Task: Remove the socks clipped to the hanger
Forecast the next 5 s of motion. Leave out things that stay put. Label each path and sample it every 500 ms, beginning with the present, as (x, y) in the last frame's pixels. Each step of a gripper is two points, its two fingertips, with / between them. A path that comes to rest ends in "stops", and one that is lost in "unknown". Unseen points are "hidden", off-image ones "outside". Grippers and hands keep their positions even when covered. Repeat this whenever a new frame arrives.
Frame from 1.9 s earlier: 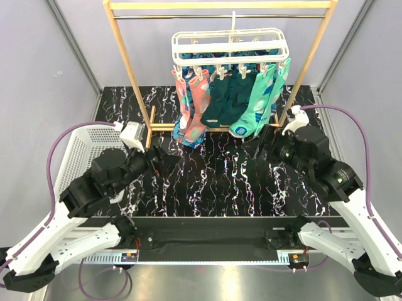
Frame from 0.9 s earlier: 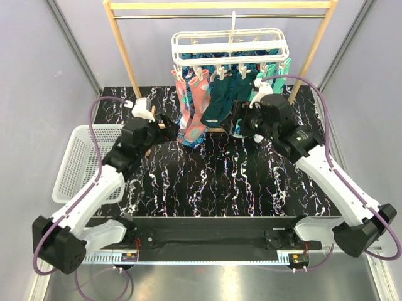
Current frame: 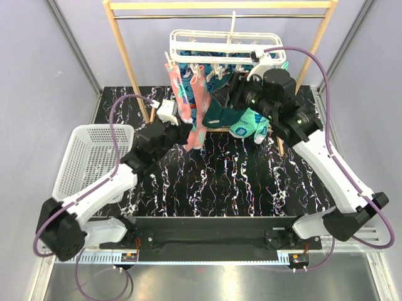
pink patterned sock: (181, 102) (185, 113) (187, 119) (188, 121) (189, 122) (190, 123) (188, 122) (177, 126) (147, 134) (108, 160) (100, 161)
robot's left gripper: (190, 124)/(190, 124) (193, 134)/(193, 134) (193, 139)/(193, 139) (195, 141)/(195, 141) (197, 142)/(197, 142) (197, 143)/(197, 143) (197, 143)/(198, 143) (196, 143)/(196, 143) (152, 138)/(152, 138) (100, 146)/(100, 146) (90, 163)/(110, 149)
robot's right gripper: (213, 93)/(226, 93) (187, 76)/(202, 74) (175, 76)/(194, 74) (175, 71)/(193, 69) (173, 74)/(190, 71) (173, 74)/(187, 72) (174, 71)/(185, 70) (180, 69)/(180, 69) (179, 74)/(185, 73) (181, 93)/(205, 89) (216, 112)/(239, 106)

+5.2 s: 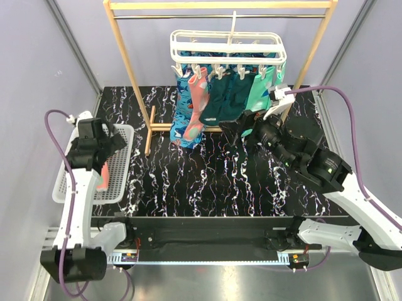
pink patterned sock: (197, 103) (196, 102) (199, 105) (201, 105) (206, 113) (206, 121) (208, 123) (210, 124) (212, 125) (212, 131) (210, 147)
dark green sock: (215, 100) (213, 102) (217, 102) (217, 102) (222, 113) (219, 113) (222, 115) (225, 117) (226, 117) (227, 117) (227, 114)
robot's left gripper: (99, 154)/(120, 142) (156, 141)/(173, 139) (176, 120)/(192, 122) (199, 123)/(199, 123) (204, 130)/(204, 130) (203, 142)/(203, 142) (206, 148)/(206, 148) (209, 149)/(209, 149) stops
robot's right gripper: (220, 122)/(243, 116) (222, 141)/(244, 135) (229, 144)/(251, 139) (239, 139)/(262, 135) (221, 98)/(243, 97) (197, 80)/(215, 78) (199, 74)/(219, 72) (195, 75)/(213, 72) (194, 76)/(211, 73) (205, 70)/(206, 70) (205, 70)/(205, 70)

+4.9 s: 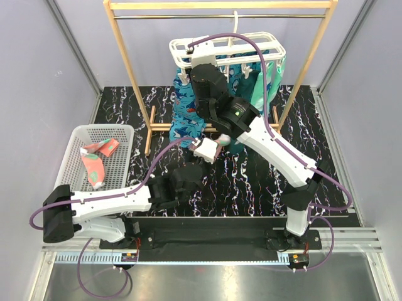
pink patterned sock: (214, 147) (184, 147) (110, 144) (110, 171) (114, 171) stops
dark green sock: (228, 115) (223, 105) (219, 102) (212, 99) (215, 100) (217, 101) (218, 101) (218, 103) (224, 111) (226, 115) (227, 117)
dark green sock: (242, 99) (242, 98) (237, 102) (231, 100) (235, 102) (237, 100) (236, 101) (236, 103) (239, 107) hidden hidden
mint green sock: (255, 104) (256, 103) (253, 105) (250, 111) (252, 106) (254, 106) (252, 107) (251, 108) (253, 107) (255, 104) (256, 103)
robot's left gripper: (211, 151)/(211, 151) (186, 145)/(186, 145) (108, 138)/(108, 138) (91, 154)/(96, 151) (118, 142)/(138, 134) (178, 133)/(195, 135) (208, 110)/(222, 115) (216, 115)/(216, 115) (226, 133)/(226, 133) (226, 137)/(226, 137) (228, 138)/(228, 138)
robot's right gripper: (205, 70)/(205, 70) (197, 80)/(214, 77) (224, 119)/(250, 114) (252, 137)/(275, 133) (245, 150)/(267, 146) (241, 158)/(262, 155) (253, 161)/(273, 158) (250, 160)/(271, 158) (241, 105)/(261, 105) (215, 72)/(233, 71) (220, 78)/(236, 76)

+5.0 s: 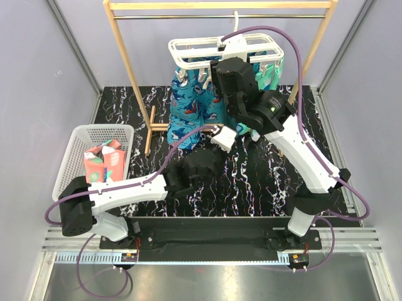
dark green sock: (227, 117) (229, 118) (229, 119) (229, 119) (229, 119) (228, 133) (218, 155) (181, 150) (111, 144) (102, 163) (96, 166)
dark green sock: hidden hidden (242, 102) (242, 102) (242, 102) (242, 102) (242, 102) (239, 101) (235, 102) stops
mint green sock: (256, 103) (256, 105) (255, 104) (255, 105) (255, 105) (255, 105) (254, 105) (254, 105) (252, 106) (250, 110) (252, 107)
robot's left gripper: (228, 138)/(228, 138) (230, 139)/(230, 139) (230, 140)/(230, 140) (231, 140)/(231, 140) (231, 140)/(231, 140) (231, 142)/(231, 142) (226, 149)/(226, 149) (184, 136)/(184, 136) (103, 131)/(103, 131) (96, 150)/(114, 135) (163, 148)/(179, 146)
robot's right gripper: (220, 78)/(236, 76) (218, 74)/(233, 71) (218, 73)/(232, 70) (220, 70)/(232, 68) (227, 68)/(227, 68) (227, 68)/(227, 68) (227, 68)/(227, 68) (220, 72)/(236, 71) (229, 102)/(256, 100) (238, 121)/(264, 119) (224, 115)/(246, 114)

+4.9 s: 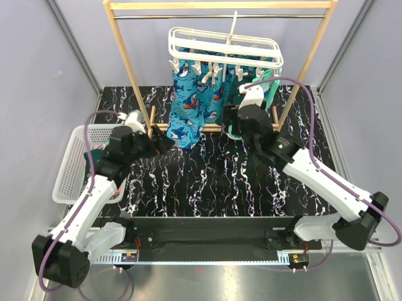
dark green sock: (234, 101) (237, 100) (237, 101) (235, 107) (235, 107) (234, 108) (231, 108) (232, 111) stops
robot's left gripper: (156, 144)/(173, 141) (169, 147)/(182, 149) (171, 153)/(183, 154) (190, 144)/(201, 148) (215, 124)/(229, 135) (224, 130)/(224, 130) (224, 132)/(224, 132) (229, 137)/(229, 137) (230, 137)/(230, 137) (231, 139)/(231, 139) (232, 140)/(232, 140)
robot's right gripper: (225, 117)/(246, 115) (222, 108)/(239, 109) (236, 106)/(236, 106) (232, 110)/(232, 110) (229, 115)/(229, 115) (227, 117)/(234, 118) (227, 121)/(241, 124) (236, 74)/(253, 77) (231, 71)/(245, 73) (231, 71)/(244, 72) (235, 69)/(245, 69)

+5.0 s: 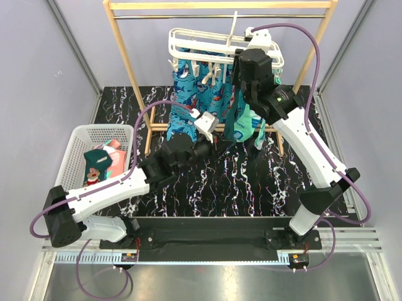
dark green sock: (232, 113) (222, 158) (216, 148) (135, 141) (100, 161) (92, 168) hidden hidden (90, 170) stops
mint green sock: (252, 108) (250, 108) (250, 107) (253, 110) (251, 107) (253, 108) (251, 108) (252, 107) (254, 106) (256, 112) (250, 120)
robot's left gripper: (232, 140)/(232, 140) (229, 142)/(229, 142) (220, 142)/(220, 142) (140, 127)/(140, 127) (93, 144)/(94, 143) (96, 148)/(116, 136) (146, 152)/(162, 150) (157, 159)/(172, 161) (160, 161)/(175, 164) (169, 163)/(183, 167) (197, 134)/(211, 145)
robot's right gripper: (236, 68)/(245, 69) (239, 68)/(239, 68) (234, 72)/(248, 73) (244, 112)/(270, 112) (260, 131)/(285, 130) (258, 143)/(282, 142) (248, 143)/(271, 143) (235, 120)/(257, 123) (248, 114)/(251, 115) (253, 121)/(253, 121) (243, 129)/(243, 129)

